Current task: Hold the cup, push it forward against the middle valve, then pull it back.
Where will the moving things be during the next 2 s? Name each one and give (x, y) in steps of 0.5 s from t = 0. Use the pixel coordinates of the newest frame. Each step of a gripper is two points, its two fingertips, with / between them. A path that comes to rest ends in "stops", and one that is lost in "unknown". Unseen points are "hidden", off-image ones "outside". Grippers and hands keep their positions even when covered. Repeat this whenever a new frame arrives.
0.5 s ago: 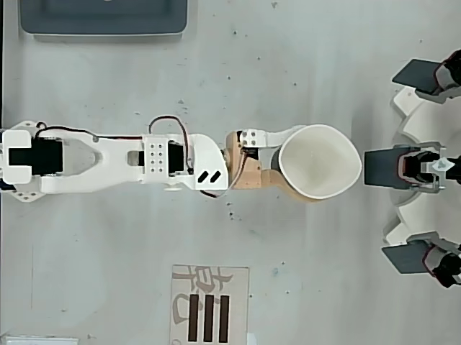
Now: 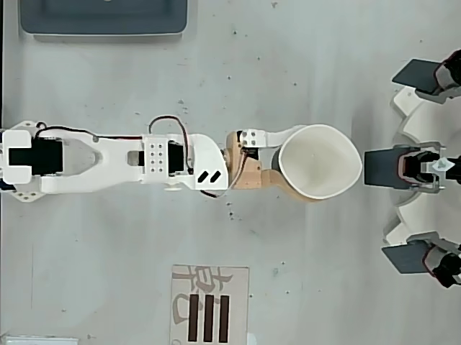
white paper cup: (318, 162) (326, 162) (348, 163) (368, 163) (347, 163)
dark gray valve lever: (390, 168) (390, 168) (394, 168) (406, 169) (395, 169)
white and tan gripper: (317, 129)/(320, 199) (324, 129)/(327, 199) (346, 130)/(349, 199) (366, 130)/(370, 199) (345, 130)/(348, 199)

